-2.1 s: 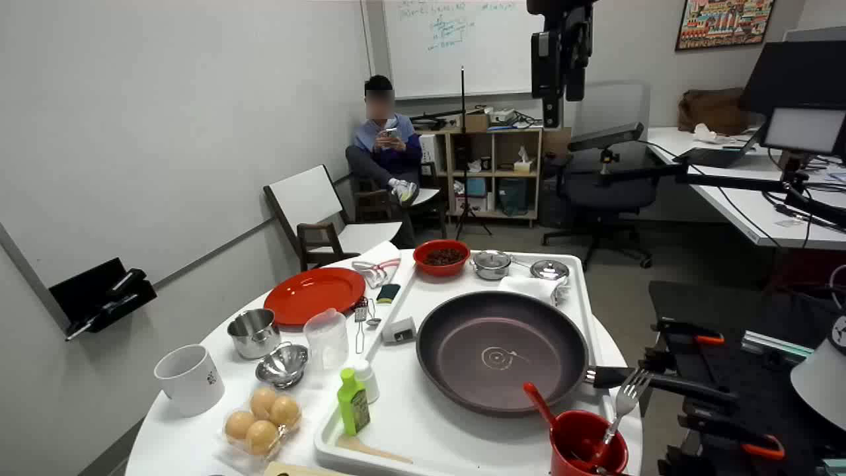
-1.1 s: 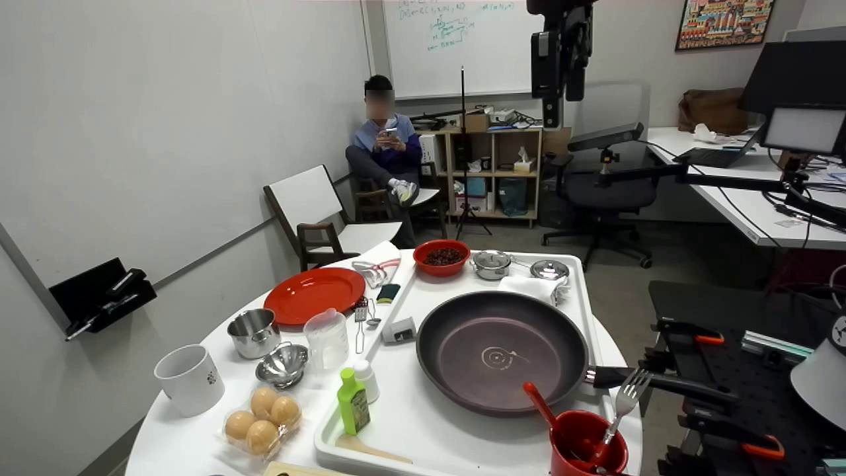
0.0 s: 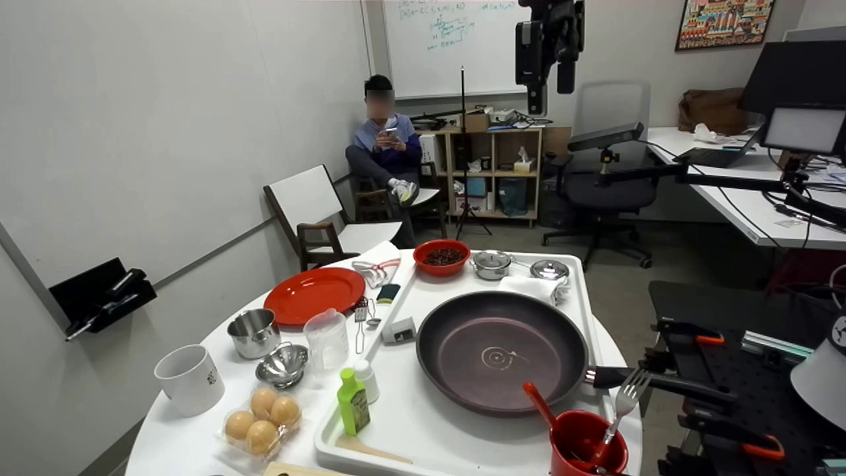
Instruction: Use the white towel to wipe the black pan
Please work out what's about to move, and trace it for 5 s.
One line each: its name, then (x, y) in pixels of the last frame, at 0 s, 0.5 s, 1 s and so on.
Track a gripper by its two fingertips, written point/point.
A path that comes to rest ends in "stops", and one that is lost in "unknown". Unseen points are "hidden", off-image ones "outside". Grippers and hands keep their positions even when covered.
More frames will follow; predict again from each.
gripper: (565, 94)/(539, 117) (555, 112)/(526, 130) (539, 134)/(523, 155) (534, 140)/(525, 166) (534, 141)/(524, 167) (543, 157)/(531, 176) (548, 186)/(536, 205) (548, 214)/(538, 236) (546, 222)/(537, 245) (544, 237)/(536, 260) (543, 268)/(537, 294)

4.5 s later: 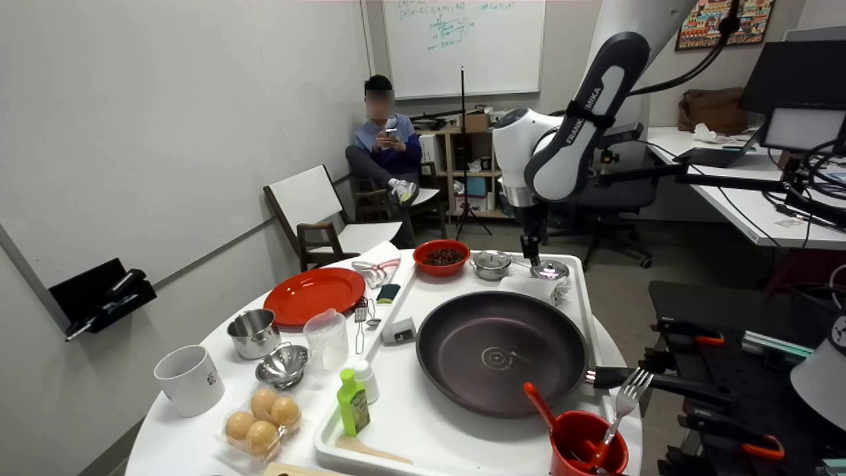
white towel: (531, 291) (531, 291) (531, 291) (531, 291) (527, 290) (519, 286) (504, 275) (494, 263) (503, 282) (521, 309) (528, 316)
gripper: (544, 239)/(536, 263) (542, 270)/(537, 295) (540, 280)/(538, 300) (542, 292)/(542, 297) (542, 291)/(541, 295) (531, 284)/(530, 288) (518, 267)/(518, 270) (506, 252)/(506, 256) (513, 270)/(514, 275) (539, 302)/(540, 307) (539, 303)/(539, 307)

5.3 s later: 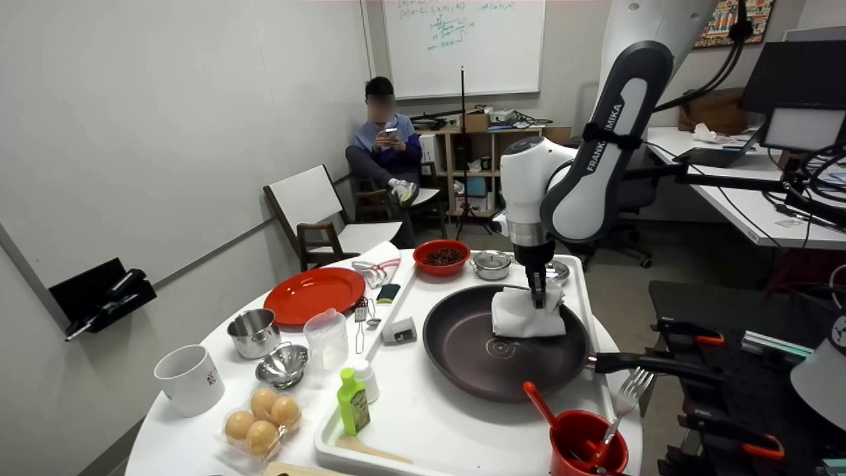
white towel: (527, 313) (539, 329) (540, 343) (528, 346) (508, 343) (487, 340) (473, 327) (486, 313) (498, 315) (515, 334) (526, 358)
gripper: (538, 302)/(538, 306) (546, 319)/(548, 324) (550, 333)/(553, 339) (545, 346)/(549, 351) (533, 356)/(536, 362) (501, 336)/(503, 342) (484, 316)/(484, 322) (495, 304)/(495, 309) (508, 308)/(508, 313) (523, 330)/(526, 336) (532, 351)/(536, 357)

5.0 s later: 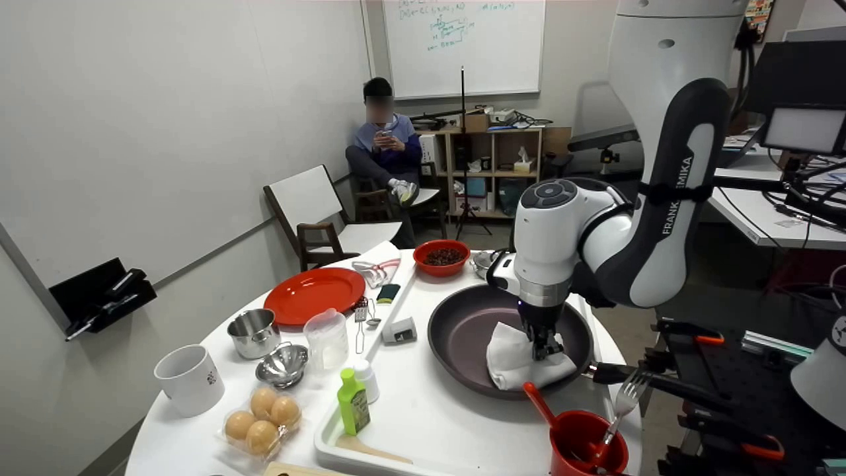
white towel: (526, 358) (519, 344) (512, 328) (509, 322) (506, 336) (505, 350) (506, 361) (496, 361) (481, 341) (480, 324) (499, 317)
gripper: (532, 351)/(536, 357) (529, 345)/(532, 351) (518, 314)/(520, 319) (516, 312)/(518, 318) (513, 327)/(515, 333) (511, 345)/(514, 352) (511, 354)/(514, 360) (502, 353)/(505, 360) (487, 334)/(489, 340) (483, 315)/(485, 321) (507, 309)/(509, 315)

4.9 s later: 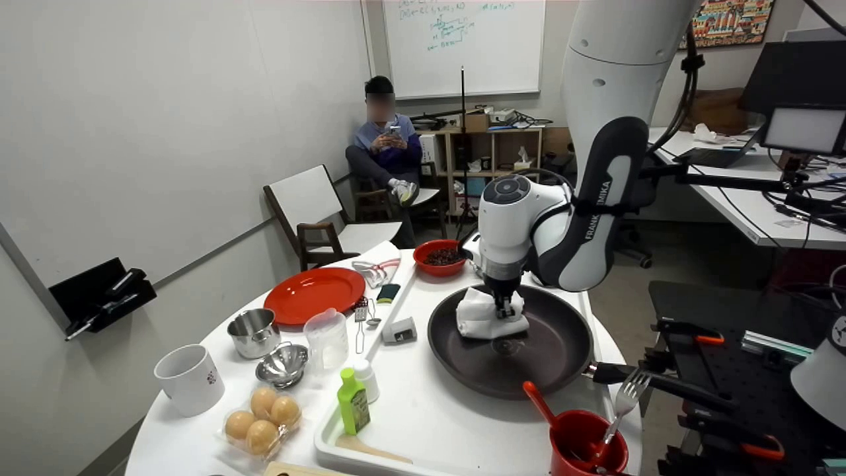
white towel: (492, 315) (521, 322) (538, 338) (546, 354) (542, 356) (523, 345) (512, 326) (499, 319) (482, 285) (473, 251) (479, 238)
gripper: (499, 310)/(500, 315) (528, 314)/(531, 319) (545, 330)/(550, 336) (553, 347)/(558, 353) (549, 350)/(554, 356) (526, 334)/(529, 340) (518, 317)/(521, 323) (508, 311)/(510, 317) (488, 272)/(489, 277) (484, 238)/(484, 243) (486, 225)/(486, 229)

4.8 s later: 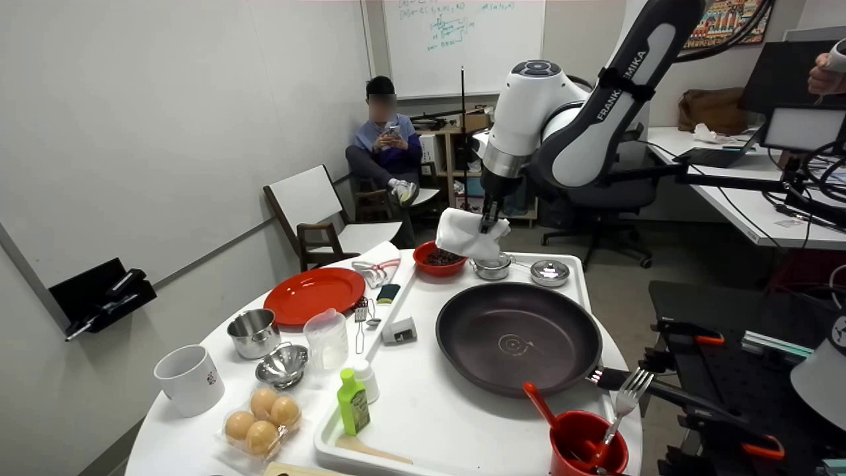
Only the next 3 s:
white towel: (471, 235) (491, 243) (511, 252) (523, 269) (525, 275) stops
gripper: (483, 227)/(482, 231) (499, 231)/(499, 235) (521, 242)/(521, 246) (533, 261)/(533, 265) (535, 268)/(535, 272) (532, 268)/(533, 276) (529, 257)/(530, 281)

